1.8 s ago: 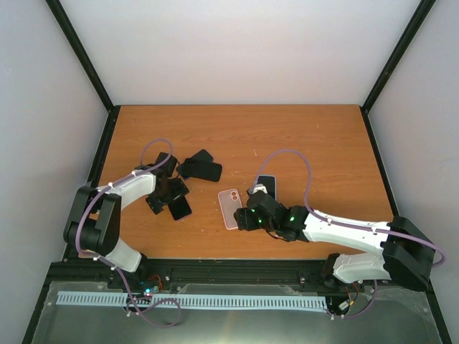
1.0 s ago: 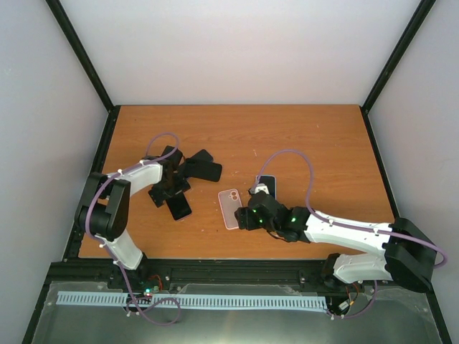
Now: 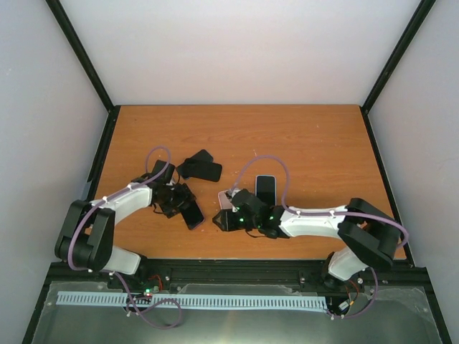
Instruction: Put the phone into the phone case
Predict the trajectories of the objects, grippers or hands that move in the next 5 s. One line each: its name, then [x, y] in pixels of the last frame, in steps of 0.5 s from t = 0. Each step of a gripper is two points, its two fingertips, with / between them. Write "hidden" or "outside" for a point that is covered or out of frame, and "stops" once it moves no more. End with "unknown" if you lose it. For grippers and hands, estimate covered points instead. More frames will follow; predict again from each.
phone with purple edge: [188, 211] [194, 218] [195, 216] [202, 218] [226, 206] stops
robot's left gripper: [180, 211]/[195, 198] [186, 216]/[199, 203] [188, 215]/[201, 202] [190, 207]/[205, 193] [194, 198]/[207, 189] [202, 200]/[212, 192] [204, 202]/[214, 194] [207, 206]/[216, 198] [213, 207]/[221, 200] [219, 210]/[226, 203] [218, 210]/[225, 203]
robot's right gripper: [213, 220]/[222, 219] [202, 220]/[209, 219] [203, 221]/[204, 221] [209, 225]/[210, 225] [232, 215]/[233, 215] [242, 215]/[243, 215] [240, 214]/[241, 214] [236, 213]/[237, 213] stops

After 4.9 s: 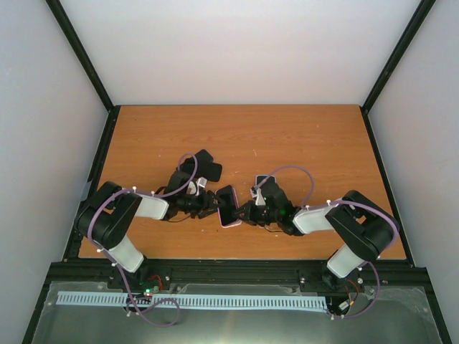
robot's right gripper: [233, 215]/[234, 216] [237, 215]/[243, 217] [237, 211]/[244, 213] [239, 213]/[246, 214] [229, 207]/[238, 208] [228, 208]/[236, 212] [227, 211]/[234, 216] [225, 206]/[230, 211] stops

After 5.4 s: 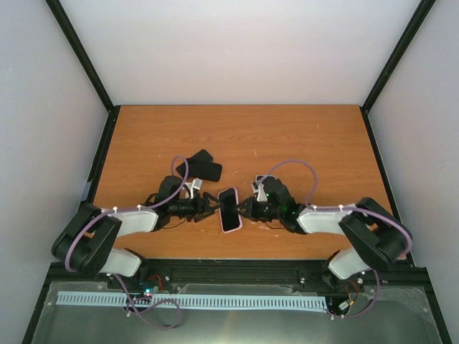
pink phone case: [230, 211] [232, 202] [232, 199] [232, 205] [231, 210] [232, 212] [232, 209] [233, 196] [233, 192] [232, 193] [235, 199]
phone with purple edge: [229, 210] [232, 201] [232, 199] [232, 205] [231, 210] [232, 212] [232, 209] [233, 196] [233, 192] [232, 193] [235, 199]
robot's left gripper: [215, 211]/[223, 204] [220, 201]/[224, 198] [223, 200]/[224, 199] [224, 205]/[224, 205] [223, 210]/[223, 210] [224, 211]/[224, 211] [224, 209]/[225, 209] [225, 197]/[226, 196] [225, 192]/[225, 191] [224, 193]/[225, 193] [227, 200]/[228, 199]
robot's right gripper: [233, 209]/[235, 210] [239, 202]/[240, 202] [238, 200]/[239, 200] [239, 202]/[241, 203] [236, 194]/[240, 194] [239, 194]/[240, 194] [239, 195]/[244, 195] [238, 208]/[245, 209] [242, 210]/[243, 210] [242, 210]/[245, 211] [245, 205]/[258, 208]

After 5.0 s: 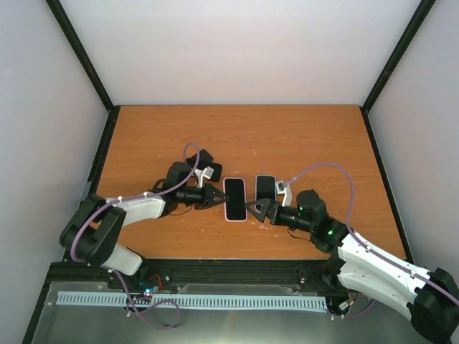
black phone case: [202, 170] [202, 170] [202, 170] [202, 170] [202, 170] [202, 170] [204, 173] [202, 189] [208, 204] stops
robot's left gripper: [227, 199]/[228, 199] [234, 195]/[235, 194] [224, 194]/[234, 189] [196, 181]/[205, 174] [195, 183]/[200, 176] [196, 181]/[201, 176] [199, 178]/[199, 178] [192, 193]/[192, 193] [198, 208]/[198, 208] [192, 211]/[205, 208] [191, 179]/[215, 174]
robot's right gripper: [246, 205]/[259, 208] [249, 205]/[265, 207] [249, 205]/[265, 208] [249, 205]/[265, 208] [249, 205]/[265, 207] [250, 204]/[266, 207] [250, 203]/[266, 206] [251, 203]/[267, 205] stops

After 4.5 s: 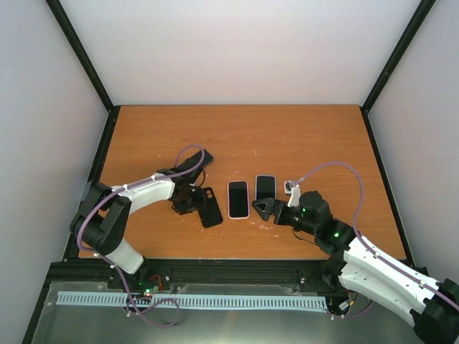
phone with dark blue edge: [194, 164] [194, 164] [194, 164] [194, 164] [194, 164] [196, 165] [199, 166] [200, 166] [202, 166] [202, 169] [202, 170]
robot's left gripper: [192, 211]/[206, 207] [190, 178]/[214, 172] [171, 149]/[194, 144] [173, 155]/[195, 153] [178, 159]/[199, 157] [183, 168]/[203, 165] [187, 168]/[210, 168] [189, 162]/[211, 165] [194, 162]/[215, 166] [195, 163]/[212, 166] [194, 168]/[212, 168]

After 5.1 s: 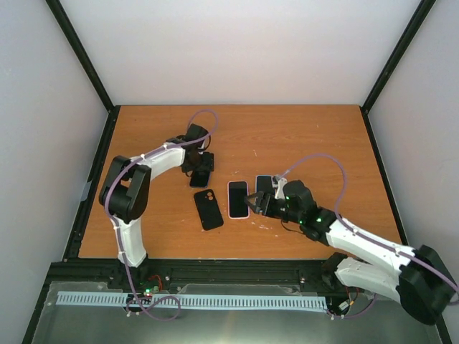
phone with dark blue edge: [202, 170] [209, 171] [211, 176] [213, 179] [218, 187] [215, 195] [212, 203] [209, 206] [207, 206] [208, 206] [211, 209]
robot's left gripper: [194, 167]/[212, 166] [203, 170]/[219, 166] [204, 174]/[220, 168] [206, 177]/[220, 170] [201, 175]/[219, 165] [181, 185]/[198, 173] [184, 197]/[199, 186] [189, 202]/[202, 192] [194, 202]/[203, 194] [196, 202]/[203, 194] [201, 204]/[208, 197]
robot's right gripper: [245, 199]/[257, 202] [220, 195]/[228, 196] [214, 192]/[221, 193] [214, 192]/[216, 193] [220, 200]/[221, 200] [219, 209]/[220, 209] [217, 217]/[218, 217] [212, 218]/[213, 218] [209, 219]/[210, 219] [210, 219]/[211, 220] [214, 222]/[217, 223]

